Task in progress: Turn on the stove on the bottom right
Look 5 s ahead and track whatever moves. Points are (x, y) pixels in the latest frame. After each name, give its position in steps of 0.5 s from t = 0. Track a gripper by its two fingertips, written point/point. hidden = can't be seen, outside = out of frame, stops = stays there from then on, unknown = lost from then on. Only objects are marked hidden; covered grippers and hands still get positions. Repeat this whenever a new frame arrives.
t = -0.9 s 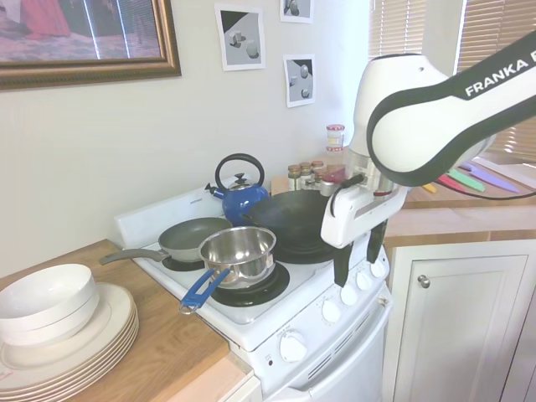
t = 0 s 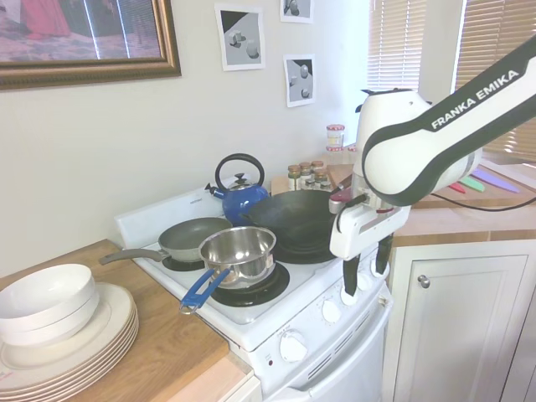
robot gripper: (350, 296)/(380, 274) (363, 284)/(385, 268) (370, 271)/(384, 262) (384, 265)/(389, 262) (385, 261)/(391, 258) (386, 260)/(391, 257) (384, 261)/(389, 258) (380, 261)/(385, 259) (379, 262)/(384, 260) (373, 267)/(379, 265) (373, 269)/(379, 266)

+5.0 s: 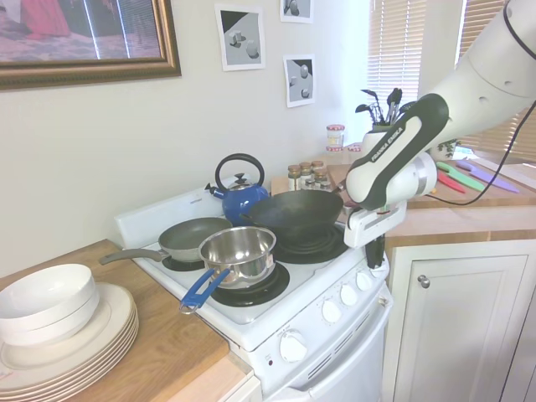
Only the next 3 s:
robot gripper: (373, 269)/(379, 266) (372, 278)/(376, 276) (375, 282)/(379, 280) (374, 283)/(378, 281) (368, 281)/(374, 277) (365, 289)/(374, 282) (360, 297)/(378, 284)

